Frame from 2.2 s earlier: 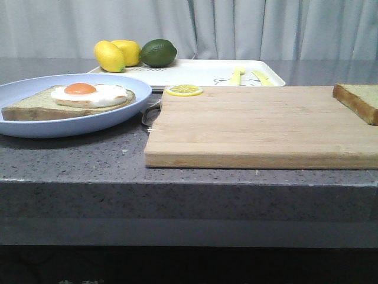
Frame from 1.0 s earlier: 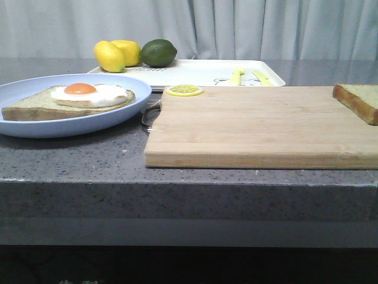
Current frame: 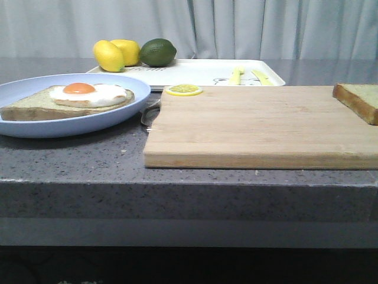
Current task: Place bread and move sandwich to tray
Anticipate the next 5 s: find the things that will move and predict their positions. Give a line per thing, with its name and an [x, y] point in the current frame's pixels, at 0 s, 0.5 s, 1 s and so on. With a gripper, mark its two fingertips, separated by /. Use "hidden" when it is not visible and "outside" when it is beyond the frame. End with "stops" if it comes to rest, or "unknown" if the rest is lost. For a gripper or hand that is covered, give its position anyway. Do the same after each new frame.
plain bread slice: [364, 102] [364, 102] [364, 102] [364, 102] [364, 102] [364, 102] [362, 102] [360, 102] [346, 81] [238, 18] [99, 47]
robot's right gripper: outside outside outside outside outside outside outside outside outside outside [130, 30]/[133, 37]

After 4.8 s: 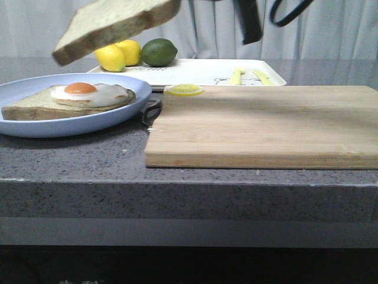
plain bread slice: [117, 25] [71, 79] [67, 79] [64, 78] [64, 78] [64, 78] [64, 78] [64, 78] [63, 78] [62, 77] [61, 73]
robot's left gripper: outside outside outside outside outside outside outside outside outside/[10, 105] outside outside
robot's right gripper: outside/[171, 3] [126, 63]/[129, 69] [125, 42]/[138, 69] outside outside outside outside stops

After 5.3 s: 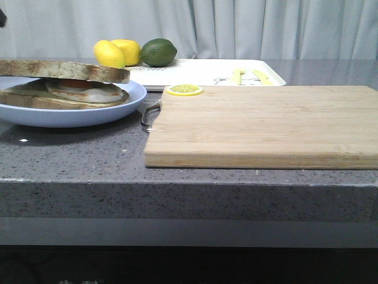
plain bread slice: [61, 70] [98, 27] [129, 11] [154, 35] [168, 45] [176, 48] [180, 51] stops
light blue plate: [61, 100] [95, 55] [125, 36] [150, 56] [165, 64] [173, 66] [175, 70] stops
bread slice with fried egg: [64, 95] [99, 50] [130, 32] [155, 53] [170, 62] [177, 64] [180, 66] stops
robot's left gripper: outside [13, 39]/[14, 38] [89, 25]/[91, 24] [115, 54]/[116, 53] [131, 71]/[133, 70] [133, 71]/[140, 65] [119, 58]/[136, 45] [128, 13]/[129, 12] outside [21, 22]/[21, 22] outside

